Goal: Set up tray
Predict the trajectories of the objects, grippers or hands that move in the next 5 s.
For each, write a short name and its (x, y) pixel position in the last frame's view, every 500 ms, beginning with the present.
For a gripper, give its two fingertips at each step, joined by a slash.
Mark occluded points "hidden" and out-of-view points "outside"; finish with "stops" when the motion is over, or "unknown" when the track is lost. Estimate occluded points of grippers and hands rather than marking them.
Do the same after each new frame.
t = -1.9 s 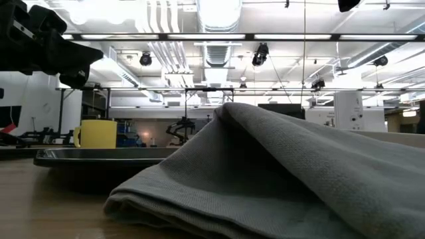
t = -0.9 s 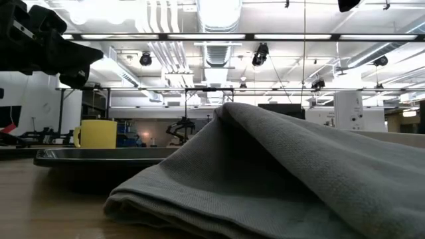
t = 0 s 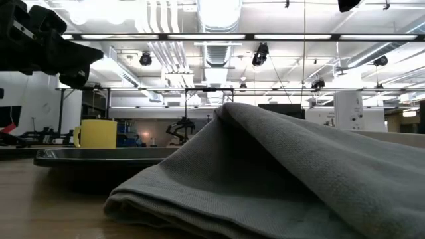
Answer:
robot's left gripper: (97, 59)/(97, 59) (96, 28)/(96, 28) outside (100, 21)/(100, 21) (97, 31)/(97, 31) (95, 44)/(95, 44) (103, 65)/(103, 65) (117, 92)/(117, 92) (119, 98)/(119, 98) (120, 100)/(120, 100) (110, 104)/(114, 105)

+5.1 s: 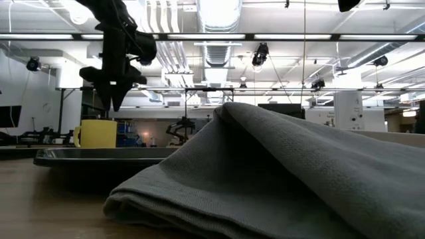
yellow mug: (97, 137) (97, 137) (96, 136) (95, 134) (116, 120) (115, 110) (98, 115) (88, 128) (83, 132) stops
robot's left gripper: (107, 106)/(113, 107) (104, 115)/(111, 116) (99, 126)/(106, 128) (108, 125)/(108, 125) (127, 107)/(127, 107) (123, 96)/(123, 96) (103, 101)/(103, 101) (95, 115)/(95, 115) (95, 115)/(95, 115) (93, 116)/(93, 114) (87, 115)/(87, 111)

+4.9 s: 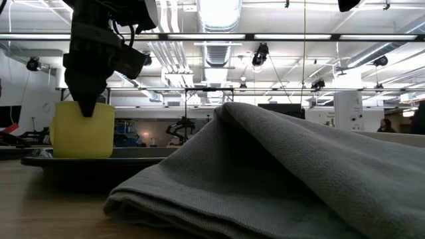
robot's left gripper: (91, 116)/(92, 113) (85, 113)/(85, 108) (110, 83)/(111, 76) (144, 68)/(146, 59) (162, 60)/(163, 49) (163, 55)/(162, 45) (144, 22)/(135, 9) (102, 17)/(89, 7) (95, 21)/(82, 12) (86, 18)/(73, 11) (86, 39)/(76, 34)
robot's right gripper: outside outside outside outside outside outside outside outside outside outside (302, 21)/(301, 22)

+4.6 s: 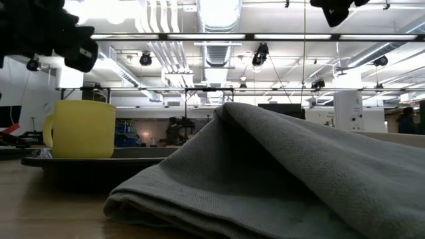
robot's left gripper: (89, 26)/(77, 19) (86, 40)/(76, 35) (89, 55)/(78, 51) (90, 67)/(80, 62) (91, 60)/(81, 56) (88, 43)/(78, 38) (89, 45)/(79, 40) (90, 52)/(80, 47) (91, 60)/(81, 56) stops
robot's right gripper: (311, 3)/(310, 3) (300, 27)/(299, 27) (292, 58)/(291, 58) (287, 57)/(287, 58) (301, 67)/(301, 67) (323, 84)/(322, 84) (332, 85)/(326, 90) (337, 90)/(329, 95) (350, 104)/(341, 109) (357, 124)/(347, 128) (360, 149)/(351, 150)

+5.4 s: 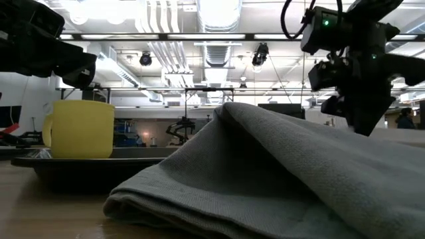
white plate: (371, 149) (369, 133) (326, 92) (254, 112) (224, 135) (212, 133) (191, 127) (183, 128) (173, 134) (162, 141) (153, 147)
robot's right gripper: (359, 145)/(359, 145) (358, 127)/(358, 127) (299, 94)/(299, 94) (250, 116)/(250, 116) (232, 129)/(232, 129) (221, 128)/(221, 128) (208, 122)/(208, 122) (201, 121)/(201, 121) (197, 139)/(197, 139) (188, 144)/(188, 144) (180, 141)/(180, 141)

